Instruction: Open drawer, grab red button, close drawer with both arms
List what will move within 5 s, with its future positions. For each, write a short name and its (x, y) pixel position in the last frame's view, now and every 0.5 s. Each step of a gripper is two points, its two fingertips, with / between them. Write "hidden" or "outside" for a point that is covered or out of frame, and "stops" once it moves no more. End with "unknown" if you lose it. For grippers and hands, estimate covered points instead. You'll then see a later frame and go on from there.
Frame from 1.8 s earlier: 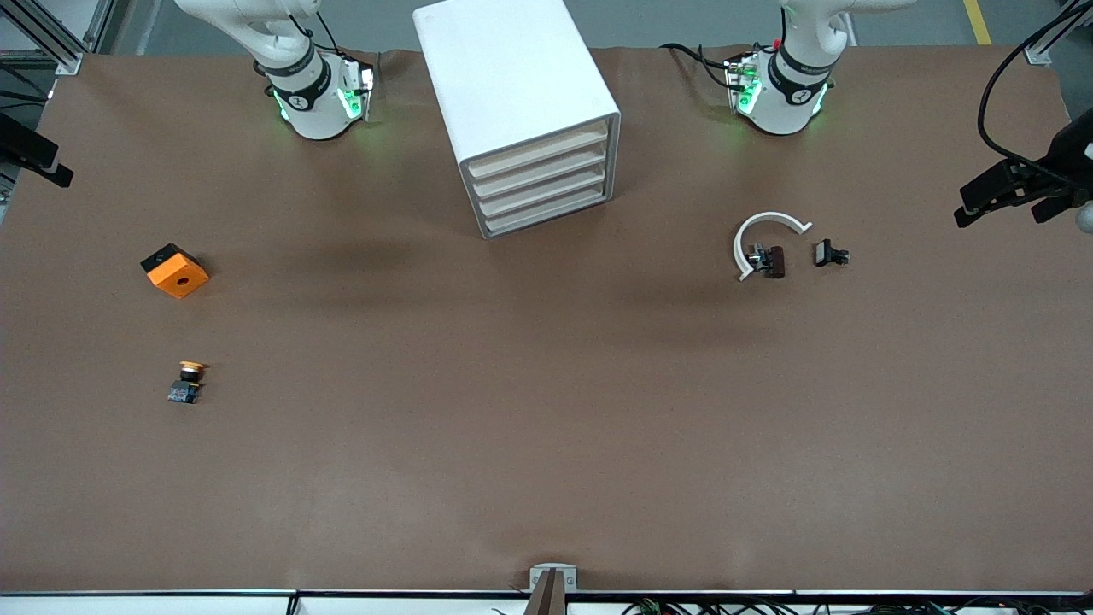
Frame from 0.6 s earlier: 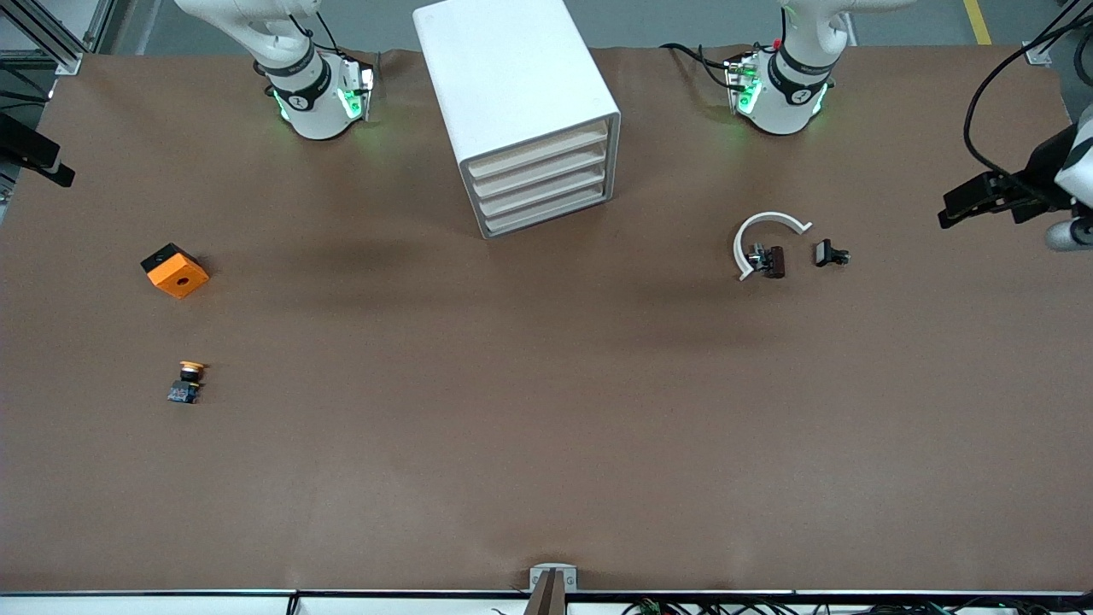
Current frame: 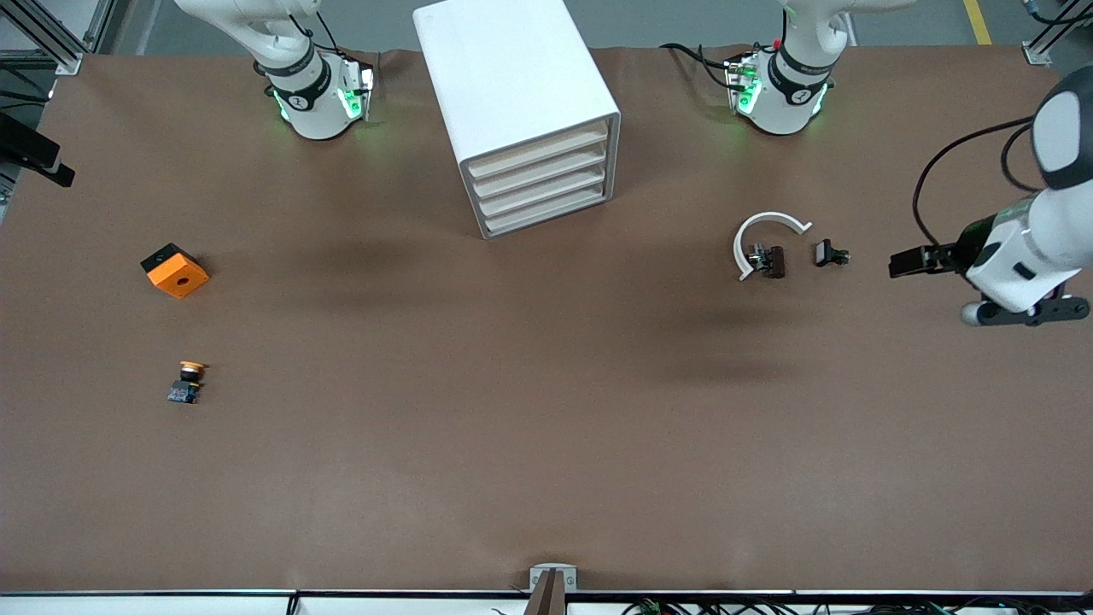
robot's left gripper: (893, 271)/(952, 267) (843, 309)/(897, 305) (787, 320)/(838, 306) (736, 323)/(772, 286) (692, 312)/(708, 266) (666, 288)/(673, 244) (635, 239)/(640, 203) (621, 210)/(624, 187) (606, 186)/(609, 170) (596, 168)/(599, 153) (589, 167)/(591, 152)
robot's right gripper: outside/(70, 181) outside/(70, 181) outside/(69, 181) outside/(69, 181) outside/(69, 181) outside/(69, 180) outside/(69, 181) outside/(69, 180) (49, 222)/(115, 224) (73, 261)/(135, 264) (63, 262)/(125, 267)

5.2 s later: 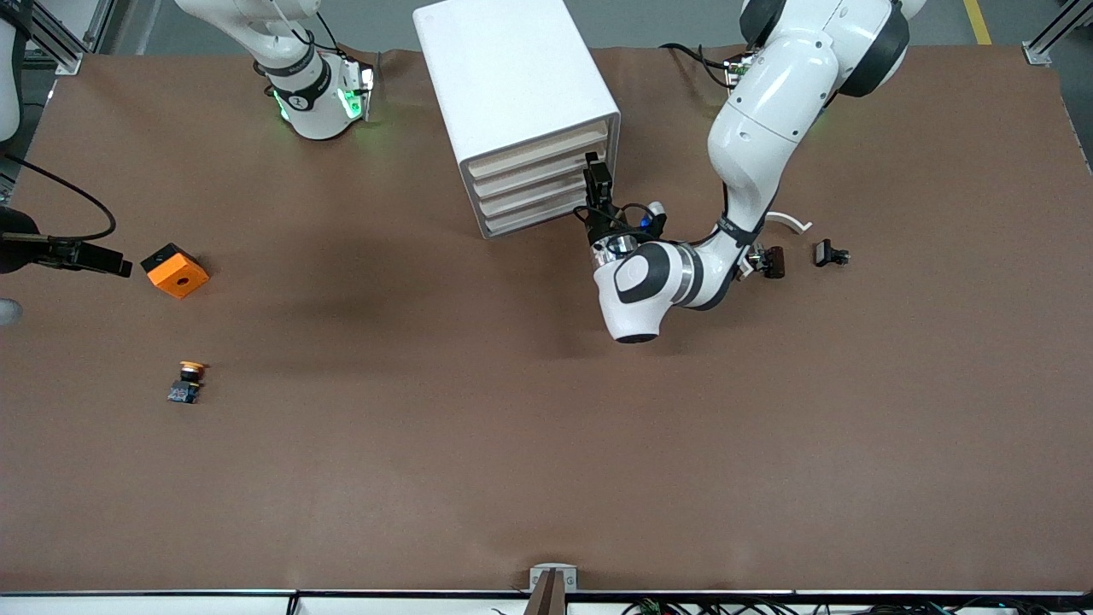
white drawer: (524, 96) (524, 96) (524, 96) (524, 96) (525, 96) (541, 152) (547, 169) (550, 188) (554, 205) (557, 217) (558, 224)
red push button: hidden hidden hidden hidden hidden (572, 169) (579, 187) (582, 206) (585, 224) (589, 236) (591, 243)
robot's left gripper: (588, 168)/(590, 152) (583, 156)/(584, 141) (586, 146)/(586, 138) (586, 143)/(586, 141) (587, 145)/(587, 143) (606, 178)/(607, 176) (614, 196)/(615, 194) (622, 228)/(622, 225) (618, 237)/(619, 234) (613, 276)/(615, 256) (626, 299)/(630, 263)
robot's right gripper: (65, 262)/(127, 269) (79, 263)/(137, 281) (126, 260)/(180, 286) (167, 255)/(219, 286) (187, 252)/(237, 285) (202, 254)/(250, 287) (277, 249)/(320, 286) (422, 237)/(461, 274) (497, 227)/(533, 262) (534, 219)/(570, 252) (544, 234)/(577, 268)

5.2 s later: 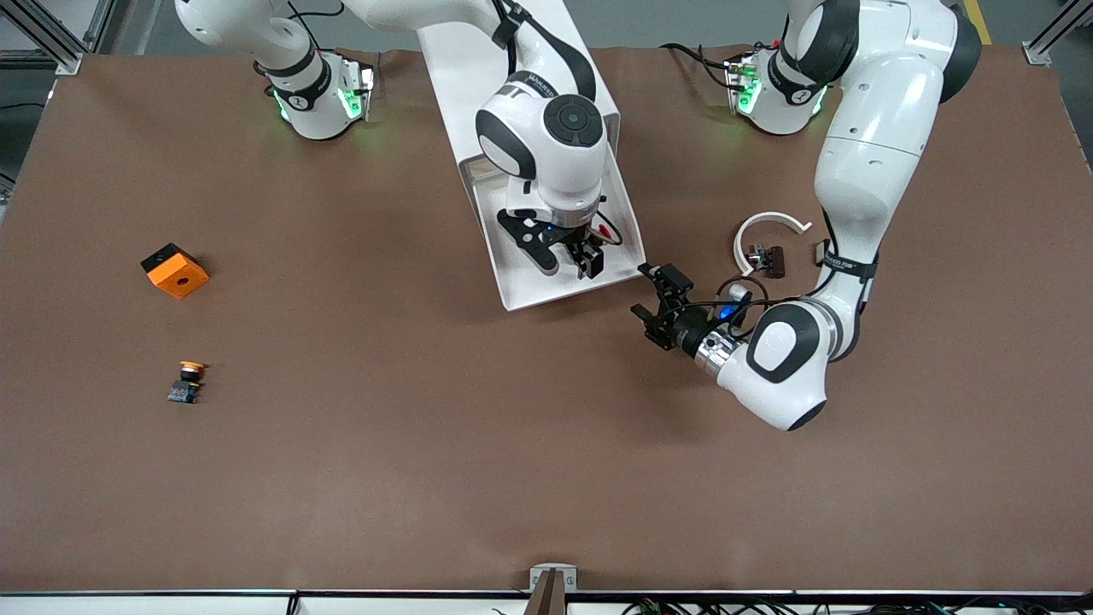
white drawer: (558, 224) (558, 224) (558, 224) (558, 224) (558, 224) (558, 224) (558, 224) (558, 224) (558, 224) (557, 218) (553, 202)
red push button: (591, 243) (591, 243) (593, 246) (595, 248) (596, 250) (545, 279) (431, 315) (325, 349) (257, 373) (216, 380) (214, 388)
robot's left gripper: (633, 304)/(640, 266) (652, 315)/(670, 273) (664, 354)/(690, 314) (676, 391)/(707, 356) (671, 402)/(706, 371) (673, 402)/(709, 371) (650, 389)/(691, 363) (613, 353)/(658, 334) (579, 321)/(626, 306) (569, 299)/(615, 285) (562, 284)/(607, 269)
robot's right gripper: (548, 240)/(581, 273) (555, 240)/(587, 274) (562, 239)/(593, 272) (568, 244)/(594, 271) (576, 252)/(590, 267) (546, 287)/(561, 302) (416, 324)/(435, 337) (292, 369)/(313, 376) (247, 389)/(268, 393) (200, 392)/(220, 394) (206, 403)/(226, 405)

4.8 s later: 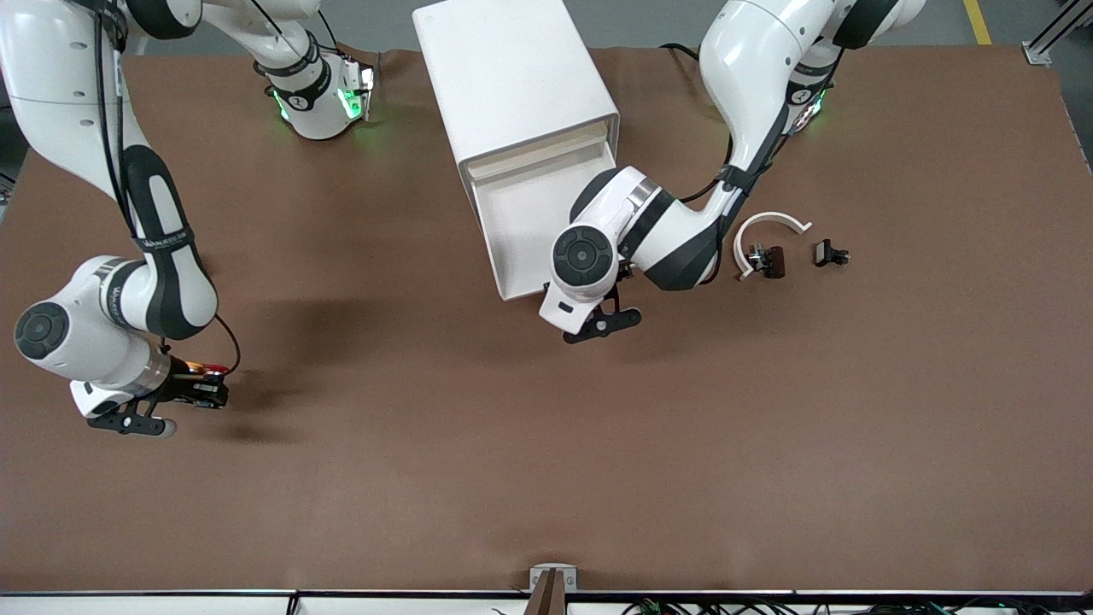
white drawer: (555, 212) (550, 191) (544, 170) (538, 149) (535, 135) (531, 125) (528, 110) (524, 96) stops
robot's left gripper: (565, 292)/(611, 278) (557, 269)/(602, 255) (543, 244)/(587, 229) (535, 217)/(579, 202) (529, 201)/(572, 185) (527, 197)/(569, 179) (525, 191)/(566, 173) (523, 186)/(565, 168) (524, 189)/(566, 171) (548, 228)/(590, 206) (599, 283)/(640, 255)
robot's right gripper: (200, 397)/(220, 400) (207, 403)/(227, 404) (206, 398)/(225, 400) (219, 394)/(237, 397) (216, 394)/(242, 397) (204, 396)/(246, 400) (178, 397)/(223, 400) (117, 372)/(170, 374) (67, 329)/(127, 337) (63, 317)/(124, 325) (84, 314)/(147, 320)

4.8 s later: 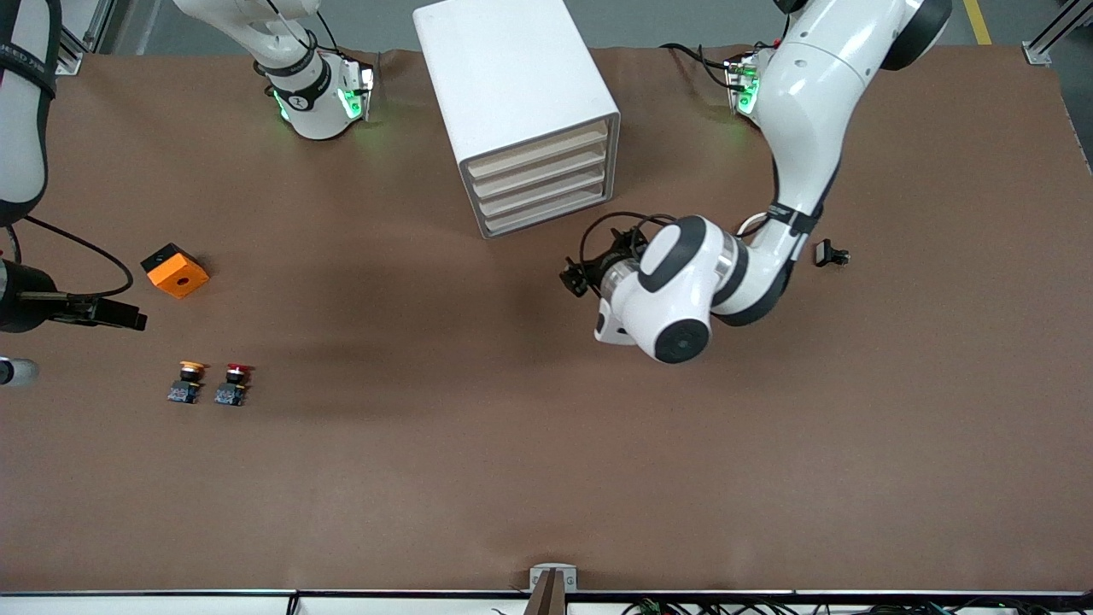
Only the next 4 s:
robot's left gripper: (570, 259)/(611, 232) (652, 310)/(695, 281) (791, 303)/(837, 284) (895, 251)/(944, 246) (919, 225)/(970, 221) (898, 228)/(956, 223) (925, 209)/(987, 202) (942, 207)/(1008, 199) (934, 205)/(1003, 199)
robot's right gripper: (78, 317)/(140, 323) (66, 303)/(131, 309) (24, 278)/(91, 286) outside/(54, 250) outside/(66, 228) (9, 198)/(77, 203) (8, 170)/(75, 175) (12, 167)/(81, 173) (11, 170)/(85, 174)

